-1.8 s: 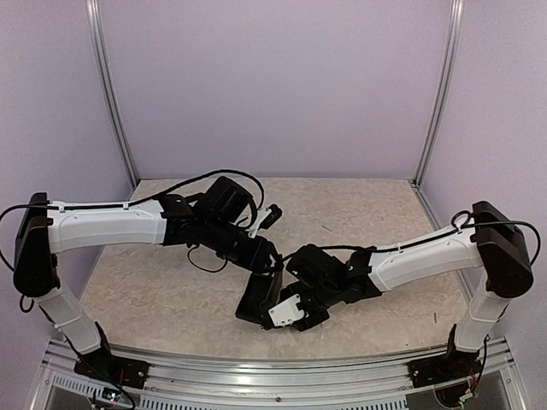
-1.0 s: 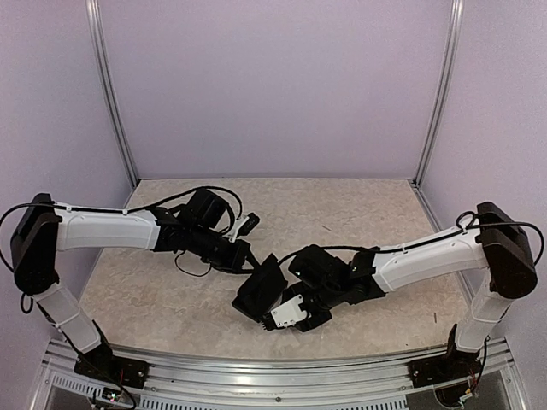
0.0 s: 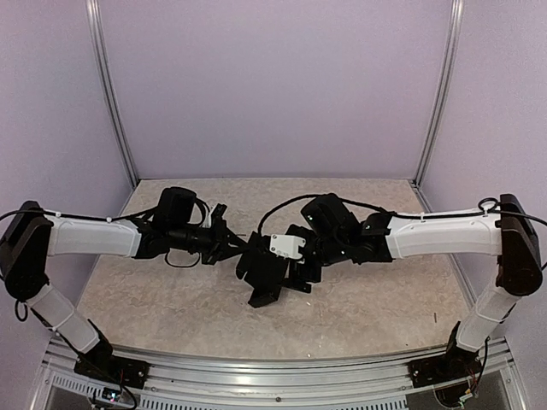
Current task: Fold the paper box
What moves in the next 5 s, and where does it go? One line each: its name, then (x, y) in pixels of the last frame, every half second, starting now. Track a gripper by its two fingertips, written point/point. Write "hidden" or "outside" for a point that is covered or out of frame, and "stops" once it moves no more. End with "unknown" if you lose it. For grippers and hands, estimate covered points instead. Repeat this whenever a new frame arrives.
black paper box: (263, 270) (268, 266) (273, 264) (279, 262) (283, 263) (287, 265) (290, 266) stops
robot's left gripper: (248, 248)/(248, 247) (249, 243)/(249, 242) (254, 243)/(255, 242) (263, 239)/(264, 238) (270, 245)/(271, 243) (275, 246)/(276, 245) (274, 257)/(275, 256) (270, 266)/(271, 265) (258, 268)/(263, 265) (252, 264)/(257, 261) (247, 265)/(252, 262)
robot's right gripper: (278, 284)/(282, 245) (276, 289)/(281, 251) (276, 281)/(284, 249) (276, 282)/(285, 251) (284, 277)/(293, 252) (294, 284)/(302, 257) (299, 260)/(307, 235) (291, 271)/(295, 257) (291, 269)/(296, 255) (295, 259)/(301, 241) (304, 266)/(308, 256)

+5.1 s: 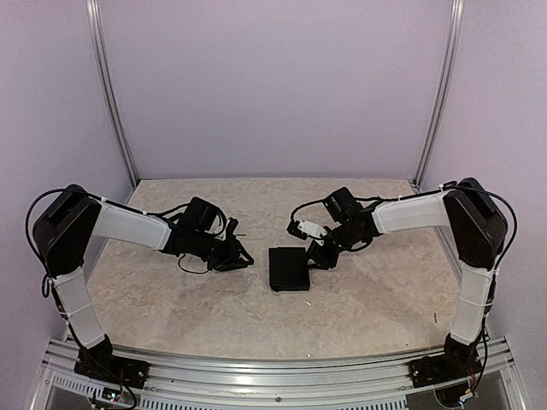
black paper box: (289, 269) (298, 266) (302, 266) (303, 266) (303, 266) (305, 265) (307, 263) (309, 262) (312, 261) (316, 259) (311, 262)
robot's left gripper: (246, 264)/(252, 261) (249, 265)/(255, 262) (267, 268)/(273, 266) (267, 269)/(273, 266) (268, 269)/(274, 267) (276, 266)/(282, 264) (290, 266)/(295, 264) (290, 267)/(295, 265) (294, 269)/(299, 267) (300, 268)/(304, 267) (303, 267)/(307, 265)
robot's right gripper: (305, 265)/(309, 256) (315, 263)/(319, 254) (333, 265)/(337, 257) (322, 254)/(323, 250) (318, 260)/(319, 256) (326, 264)/(327, 261) (328, 266)/(330, 263) (327, 260)/(329, 257) (329, 262)/(330, 259) (331, 265)/(333, 261) (318, 268)/(319, 264)

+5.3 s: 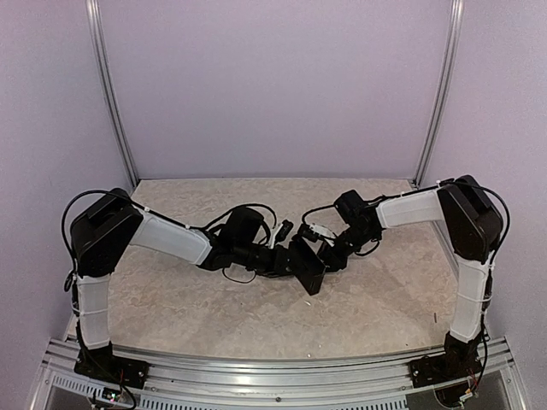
black paper box: (306, 266) (288, 275) (286, 277) stops
robot's left gripper: (299, 271)/(304, 270) (284, 292)/(290, 292) (281, 296)/(288, 297) (267, 292)/(274, 294) (252, 220)/(260, 224) (264, 234)/(269, 239) (266, 247)/(270, 251) (271, 251)/(274, 253) (272, 247)/(275, 249) (276, 244)/(278, 246) (278, 245)/(280, 248)
robot's right gripper: (311, 272)/(313, 267) (296, 279)/(296, 274) (294, 284)/(294, 278) (309, 272)/(309, 264) (337, 259)/(338, 229) (323, 294)/(317, 275) (308, 285)/(305, 273) (305, 285)/(303, 273) (306, 289)/(303, 275) stops

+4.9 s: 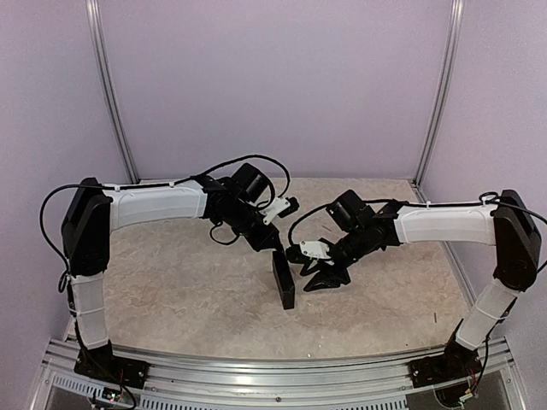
robot's left gripper: (277, 244)/(279, 247) (279, 249)/(282, 253) (272, 256)/(276, 263) (278, 251)/(280, 256) (284, 253)/(285, 255) (279, 255)/(282, 261) (254, 260)/(260, 266) (271, 289)/(277, 294) (272, 296)/(277, 300) (247, 262)/(256, 268) (251, 261)/(260, 267)
robot's right gripper: (305, 290)/(302, 275) (305, 291)/(302, 276) (305, 292)/(301, 277) (305, 292)/(301, 277) (305, 293)/(301, 279) (305, 292)/(302, 278) (294, 277)/(294, 262) (298, 275)/(299, 263) (290, 275)/(290, 264) (319, 269)/(317, 252) (316, 285)/(311, 265)

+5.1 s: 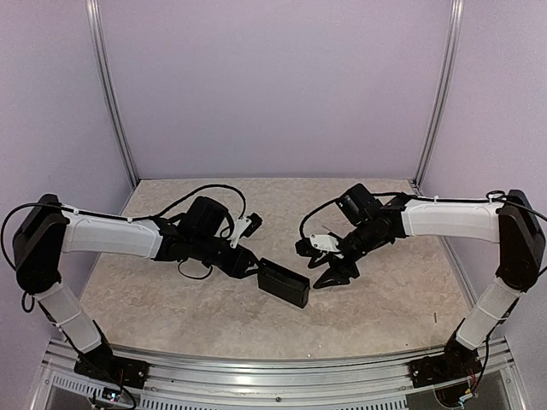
black paper box: (283, 284) (282, 282) (286, 283) (291, 282) (292, 281) stops
robot's left gripper: (254, 264)/(262, 269) (259, 267)/(266, 271) (260, 268)/(267, 273) (262, 271)/(269, 276) (262, 270)/(269, 275) (273, 253)/(280, 259) (273, 258)/(280, 264) stops
robot's right gripper: (315, 287)/(310, 268) (307, 283)/(304, 271) (304, 281)/(302, 271) (303, 281)/(300, 269) (316, 287)/(309, 269) (314, 282)/(311, 269) (314, 286)/(310, 269) (311, 287)/(308, 271) (310, 287)/(309, 276) (309, 286)/(308, 279) (311, 283)/(311, 275)

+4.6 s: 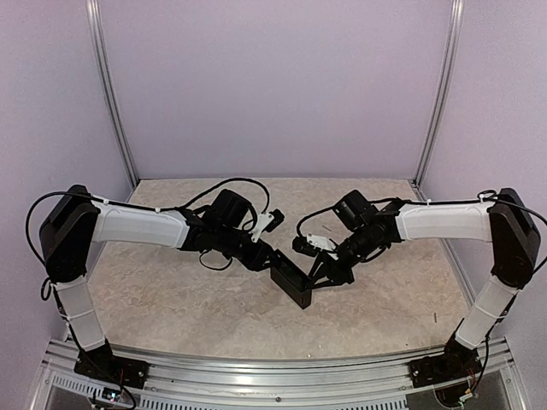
black paper box: (291, 279) (295, 279) (293, 278) (292, 278) (293, 279) (295, 280) (296, 281) (296, 284) (297, 288) stops
robot's left gripper: (273, 259)/(280, 264) (274, 262)/(281, 267) (270, 243)/(277, 249) (261, 255)/(267, 258) (265, 258)/(270, 261) (272, 261)/(272, 262) (273, 261)/(274, 261) (277, 264)/(278, 264) stops
robot's right gripper: (310, 286)/(310, 279) (313, 280)/(312, 271) (312, 281)/(312, 271) (313, 281)/(312, 272) (312, 281)/(312, 272) (312, 282)/(311, 272) (311, 282)/(311, 273) (312, 289)/(311, 279) (313, 296)/(309, 280) (318, 298)/(313, 281) (319, 295)/(315, 274)

